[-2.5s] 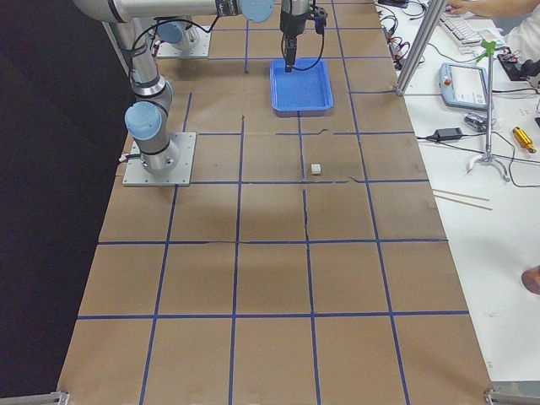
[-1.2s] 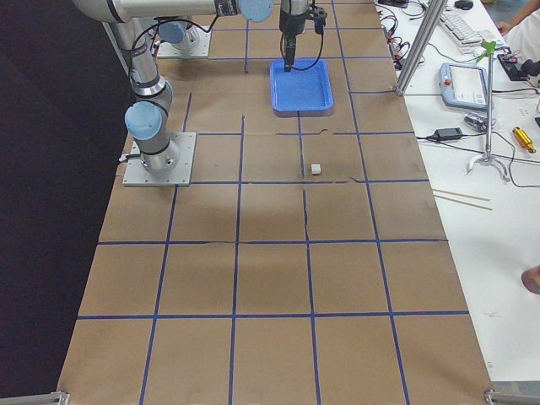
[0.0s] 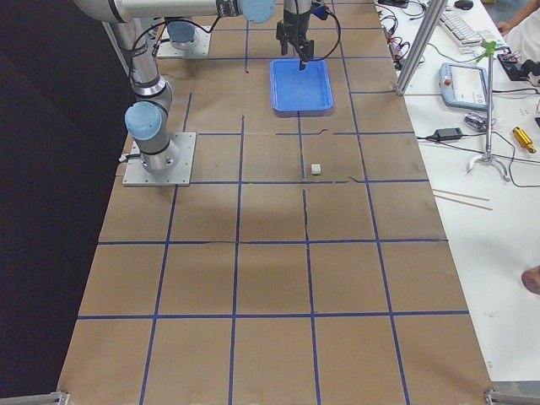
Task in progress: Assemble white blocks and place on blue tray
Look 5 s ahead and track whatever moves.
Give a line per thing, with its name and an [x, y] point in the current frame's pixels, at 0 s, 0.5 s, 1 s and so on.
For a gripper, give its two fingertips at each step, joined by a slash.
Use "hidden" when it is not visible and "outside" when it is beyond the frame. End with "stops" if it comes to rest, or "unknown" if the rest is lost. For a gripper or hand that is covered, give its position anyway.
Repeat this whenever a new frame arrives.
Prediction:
robot's left gripper: outside outside outside outside outside outside [306, 1]/[303, 11] [305, 10]/[304, 19] [306, 17]/[305, 26] [305, 23]/[304, 32] [304, 28]/[303, 33]
robot's right gripper: [285, 56]/[301, 70] [291, 71]/[315, 79] [298, 101]/[325, 105] [304, 132]/[331, 133] [305, 153]/[330, 153] [308, 161]/[331, 161] [305, 164]/[327, 164] [307, 171]/[329, 170] stops

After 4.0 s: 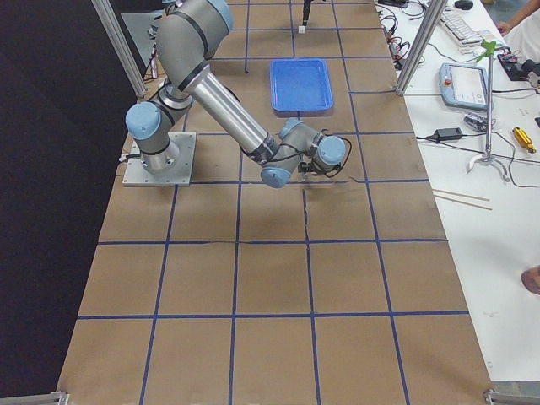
white block: [301, 30] [301, 30] [301, 30] [302, 29] [305, 28] [303, 34] [297, 44] [293, 56] [292, 71] [292, 75] [292, 79]
robot's left gripper: [306, 17]/[305, 26] [305, 23]/[304, 32] [304, 28]/[303, 33] [304, 28]/[304, 32] [309, 27]/[307, 31] [309, 35]/[304, 39] [298, 45]/[292, 47] [297, 61]/[290, 61] [297, 74]/[290, 74] [303, 82]/[296, 82] [300, 86]/[293, 86]
robot's right gripper: [305, 171]/[327, 170] [304, 171]/[327, 170] [304, 170]/[325, 170] [302, 170]/[321, 170] [306, 171]/[317, 170] [309, 171]/[318, 170] [316, 168]/[325, 167] [320, 157]/[330, 157] [319, 144]/[328, 143] [313, 135]/[322, 134] [313, 134]/[322, 133]

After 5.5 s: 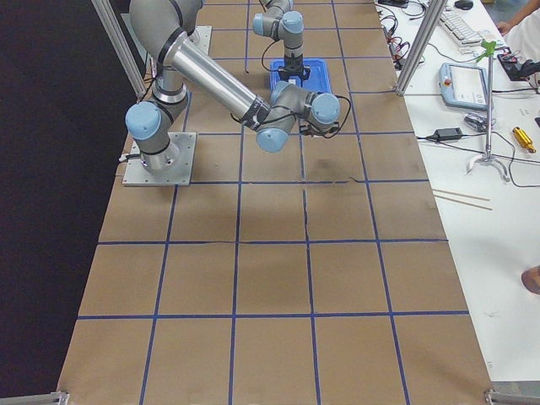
white block: hidden hidden hidden [306, 102] [300, 95] [294, 87] [294, 88] stops
robot's left gripper: [301, 86]/[289, 86] [308, 80]/[289, 81] [314, 56]/[295, 60] [306, 29]/[285, 32] [303, 13]/[282, 17] outside outside outside outside outside outside
robot's right gripper: [313, 134]/[322, 133] [309, 132]/[318, 132] [303, 121]/[311, 121] [302, 102]/[310, 102] [298, 93]/[306, 92] [291, 87]/[299, 87] [291, 89]/[298, 90] stops

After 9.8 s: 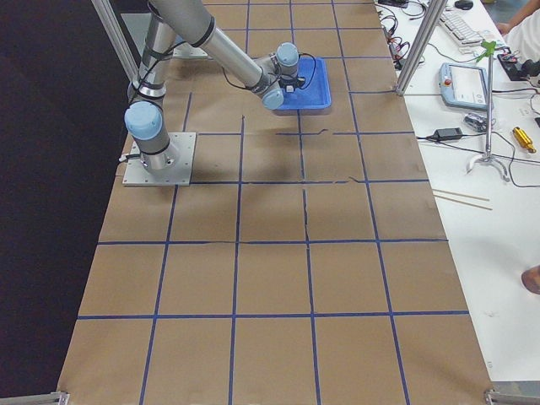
robot's right gripper: [286, 89]/[293, 89] [286, 90]/[293, 90] [284, 89]/[295, 90] [282, 89]/[297, 89] [280, 87]/[299, 89] [277, 81]/[296, 85] [278, 80]/[297, 89] [284, 79]/[298, 94] [287, 71]/[291, 89] [291, 58]/[290, 75] [289, 53]/[287, 70]

